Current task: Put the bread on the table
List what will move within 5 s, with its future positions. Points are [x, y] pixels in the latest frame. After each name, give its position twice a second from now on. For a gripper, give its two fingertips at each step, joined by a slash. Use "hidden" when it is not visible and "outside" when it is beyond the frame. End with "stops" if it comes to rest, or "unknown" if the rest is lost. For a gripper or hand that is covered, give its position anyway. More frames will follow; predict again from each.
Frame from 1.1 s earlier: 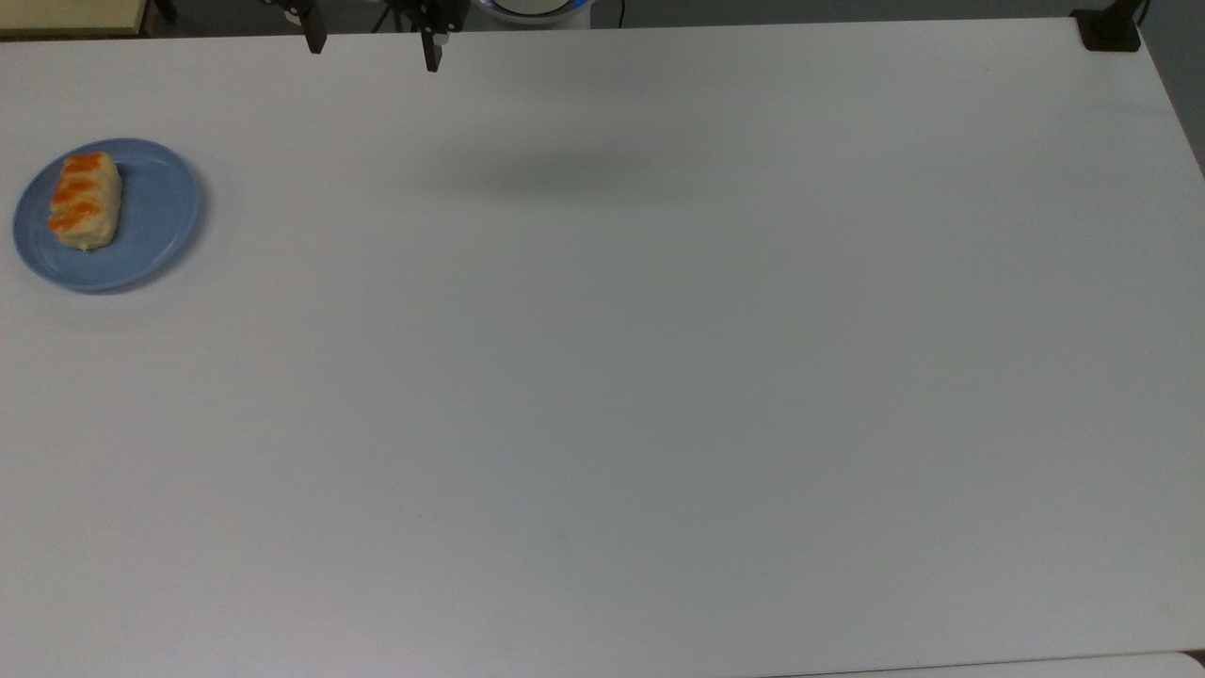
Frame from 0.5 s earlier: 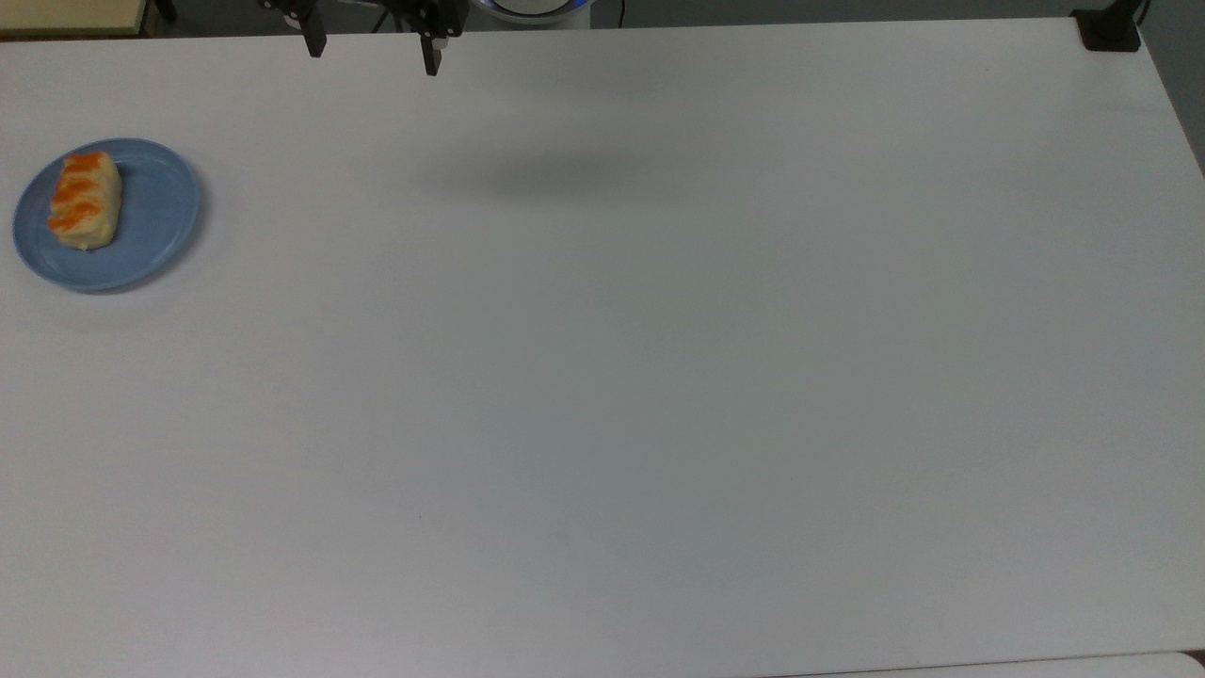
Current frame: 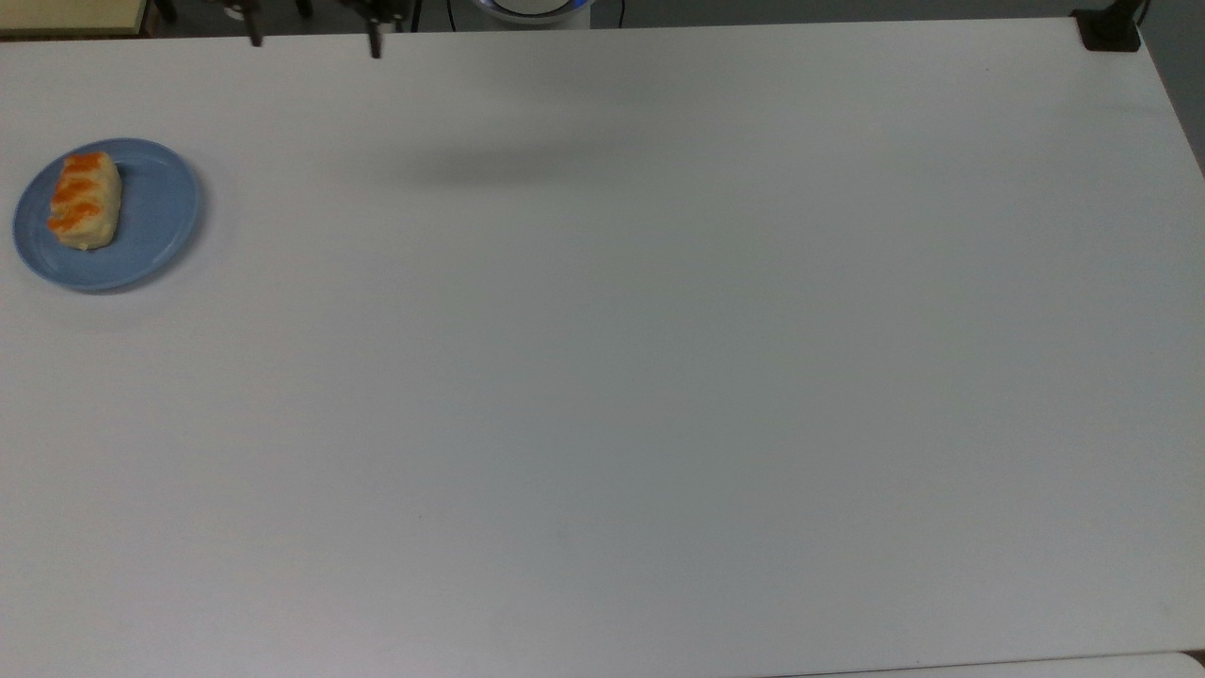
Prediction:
toasted bread loaf: [85, 200] [85, 200] [85, 200] [85, 200] [85, 201] [56, 215] [9, 298] [77, 387] [109, 411] stops
gripper: [262, 41]/[369, 53] [100, 63]/[206, 73] [26, 137]/[119, 154] [47, 190]/[131, 207] [57, 205]/[107, 216] [37, 216]/[70, 226] outside/[9, 296] [63, 383]/[97, 394] [51, 374]/[129, 398] [5, 333]/[86, 367] [58, 128]/[133, 163]

